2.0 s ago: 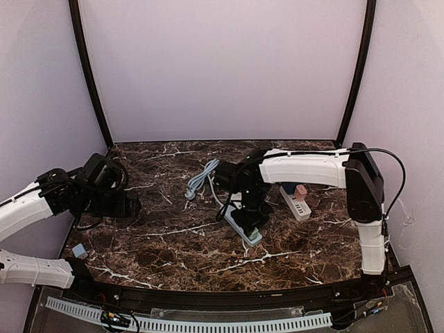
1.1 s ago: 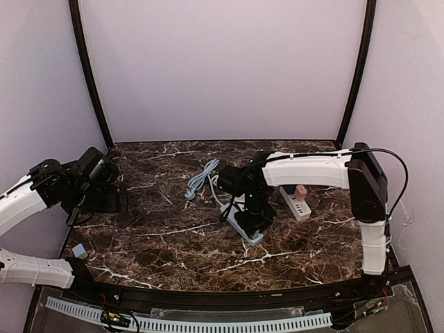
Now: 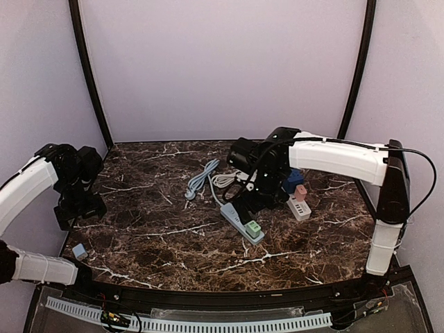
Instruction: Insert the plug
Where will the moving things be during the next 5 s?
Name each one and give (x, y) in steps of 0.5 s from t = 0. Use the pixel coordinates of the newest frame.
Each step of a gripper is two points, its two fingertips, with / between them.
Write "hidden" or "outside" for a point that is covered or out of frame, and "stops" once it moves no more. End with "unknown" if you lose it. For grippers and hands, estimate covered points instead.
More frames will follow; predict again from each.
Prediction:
light blue plug adapter: (80, 251) (80, 251) (80, 251) (80, 251) (80, 251) (83, 249) (108, 223) (142, 211) (155, 217) hidden hidden
robot's left gripper: (72, 230)/(100, 218) (74, 236)/(100, 225) (66, 252)/(86, 234) (68, 258)/(85, 239) (73, 261)/(88, 246) (78, 252)/(85, 245) (97, 225)/(106, 221) (140, 209)/(149, 209) (152, 215)/(170, 219) (148, 218)/(164, 225) (151, 220)/(163, 225)
robot's right gripper: (243, 222)/(270, 209) (233, 207)/(260, 195) (238, 217)/(264, 205) (239, 220)/(265, 208) (237, 220)/(264, 208) (241, 216)/(267, 205) (248, 209)/(274, 200) (255, 207)/(281, 199) (261, 210)/(288, 203) (265, 212)/(293, 206) (266, 210)/(294, 205)

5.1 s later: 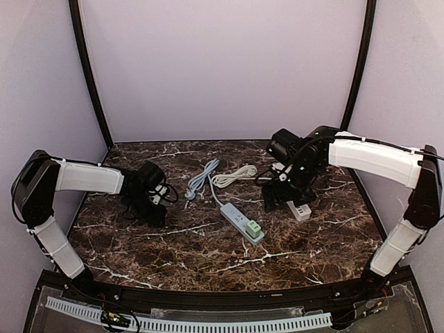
light blue plug adapter: hidden (161, 211) (169, 207) (191, 205) (215, 202) (233, 201) (248, 199) (253, 199) stops
robot's left gripper: (152, 219)/(163, 224) (154, 218)/(162, 222) (160, 210)/(169, 214) (184, 206)/(192, 212) (210, 202)/(215, 212) (229, 201)/(234, 212) (242, 197)/(246, 209) (247, 197)/(251, 209) (247, 196)/(252, 208) (245, 188)/(255, 218) (231, 178)/(244, 211)
robot's right gripper: (266, 210)/(294, 205) (267, 208)/(295, 204) (261, 206)/(290, 204) (246, 196)/(272, 200) (243, 188)/(265, 198) (245, 188)/(262, 203) (244, 192)/(258, 206) (246, 194)/(254, 202) (248, 197)/(254, 202) (248, 197)/(253, 202) (250, 194)/(255, 198)

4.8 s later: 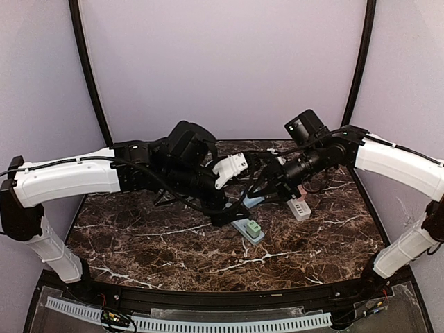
light blue plug adapter: (253, 199) (252, 194) (246, 191) (240, 198) (241, 209) (240, 213) stops
robot's left gripper: (238, 184)/(249, 216) (205, 168)/(222, 201) (150, 160)/(174, 186) (125, 173)/(150, 191) (120, 188)/(145, 202) (118, 191)/(144, 204) (118, 193)/(144, 205) stops
robot's right gripper: (249, 196)/(255, 201) (250, 193)/(256, 196) (243, 192)/(250, 193) (235, 203)/(242, 202) (238, 212)/(245, 209) (238, 218)/(244, 215) stops

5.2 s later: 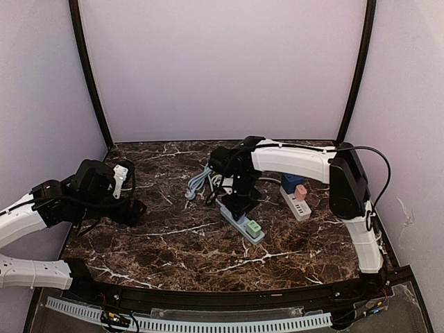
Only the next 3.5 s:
robot's left gripper: (120, 196)/(146, 208) (122, 196)/(147, 208) (124, 191)/(150, 202) (127, 187)/(154, 196) (131, 181)/(158, 189) (133, 152)/(162, 161) (122, 133)/(151, 145) (112, 142)/(142, 152)
robot's right gripper: (237, 219)/(243, 216) (237, 220)/(243, 216) (237, 221)/(243, 217) (236, 221)/(244, 216) (231, 204)/(250, 194) (254, 150)/(280, 143) (312, 129)/(341, 128) (330, 144)/(355, 151)

